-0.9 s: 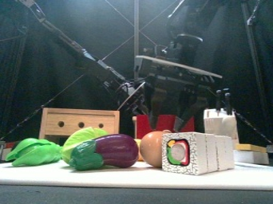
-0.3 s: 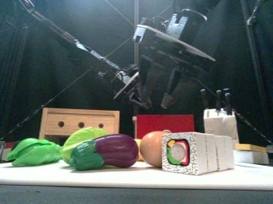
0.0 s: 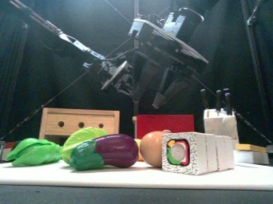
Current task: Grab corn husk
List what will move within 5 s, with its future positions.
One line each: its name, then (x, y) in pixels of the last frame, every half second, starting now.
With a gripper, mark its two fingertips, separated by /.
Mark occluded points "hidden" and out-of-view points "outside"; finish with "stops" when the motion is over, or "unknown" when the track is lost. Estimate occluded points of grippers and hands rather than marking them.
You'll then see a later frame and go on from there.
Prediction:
left gripper: (135, 98)/(138, 95) (106, 73)/(109, 68) (84, 63)/(85, 58) (70, 66)/(72, 62) (69, 66)/(71, 62) (69, 66)/(71, 63) (67, 69)/(69, 66) (62, 73)/(64, 69) (56, 75)/(58, 72) (52, 77)/(54, 73) (52, 77)/(54, 73)
right gripper: (136, 102)/(155, 107) (118, 99)/(137, 107) (101, 109)/(120, 119) (84, 125)/(105, 134) (84, 131)/(107, 139) (82, 132)/(106, 139) (80, 123)/(102, 131) (81, 124)/(104, 132) (84, 135)/(110, 140) (84, 141)/(111, 146) (86, 141)/(114, 144)

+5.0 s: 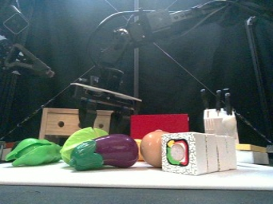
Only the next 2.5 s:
right gripper: (87, 141)/(114, 144) (84, 135)/(108, 137) (83, 141)/(109, 144) (83, 146)/(108, 148) (86, 147)/(106, 148) (93, 142)/(102, 143)

